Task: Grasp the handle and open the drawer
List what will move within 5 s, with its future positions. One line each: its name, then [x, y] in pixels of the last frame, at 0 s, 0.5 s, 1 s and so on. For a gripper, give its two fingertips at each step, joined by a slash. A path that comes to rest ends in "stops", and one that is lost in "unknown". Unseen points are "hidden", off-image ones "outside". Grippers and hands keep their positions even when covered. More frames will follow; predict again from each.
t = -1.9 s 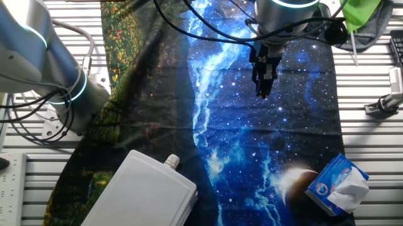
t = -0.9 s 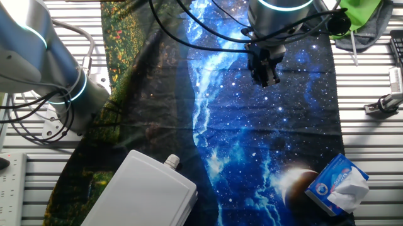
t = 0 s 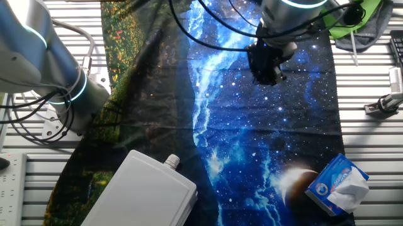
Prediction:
gripper: [255, 83]/[255, 83] [253, 87]/[253, 87] [242, 97]/[242, 97] [235, 106]/[235, 106] [229, 114]/[229, 114] [221, 124]/[221, 124] [219, 128]/[219, 128] stops

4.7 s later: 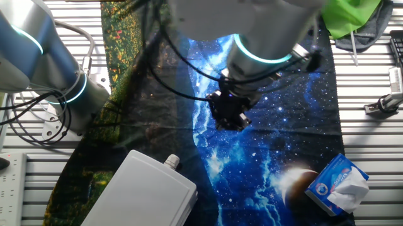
gripper: [219, 128]/[219, 128] [220, 128]/[220, 128] [220, 128]/[220, 128] [219, 128]/[219, 128] [219, 128]/[219, 128] [220, 128]/[220, 128] [218, 130]/[218, 130] [212, 136]/[215, 138] [199, 142]/[204, 147] [187, 150]/[192, 155] [179, 153]/[184, 158]

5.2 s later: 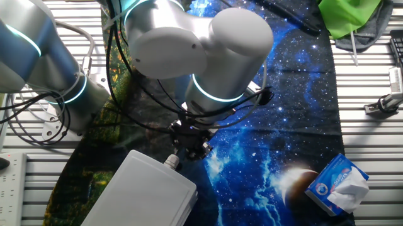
gripper: [179, 154]/[184, 159] [178, 155]/[183, 159] [177, 156]/[183, 161] [177, 158]/[183, 162] [175, 158]/[186, 166] [171, 159]/[183, 167] [173, 163]/[180, 167] stops

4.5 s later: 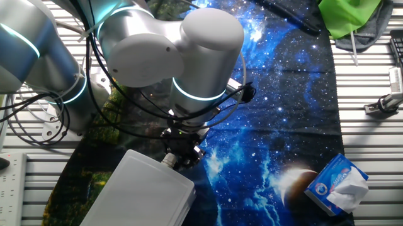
translucent plastic drawer with black handle: [150, 200] [151, 200] [152, 199] [153, 196] [155, 194] [156, 192] [158, 190] [160, 188] stops
gripper: [174, 162]/[180, 167] [174, 162]/[180, 166] [176, 160]/[182, 164] [177, 159]/[183, 163] [179, 156]/[185, 161] [181, 154]/[187, 159] [184, 152]/[189, 156] [186, 149]/[192, 154] [187, 147]/[193, 152] stops

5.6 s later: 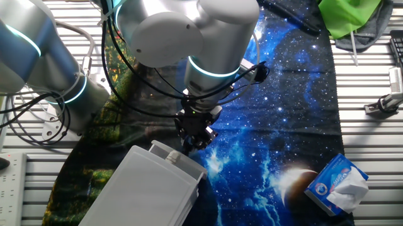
translucent plastic drawer with black handle: [161, 185] [161, 184] [161, 183] [161, 183] [161, 183] [162, 181] [164, 180] [165, 178] stops
gripper: [186, 145]/[192, 149] [186, 144]/[192, 149] [186, 144]/[192, 148] [186, 143]/[192, 148] [187, 143]/[193, 147] [189, 141]/[195, 146] [190, 140]/[196, 144] [191, 138]/[197, 142] stops

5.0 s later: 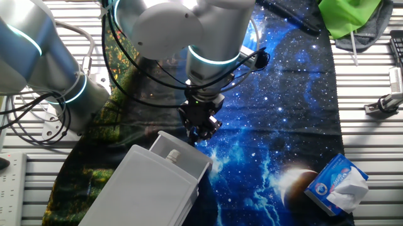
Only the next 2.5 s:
gripper: [192, 136]/[198, 140] [190, 135]/[200, 141] [192, 132]/[203, 140] [193, 132]/[203, 139] [200, 133]/[200, 133] [202, 130]/[202, 130]

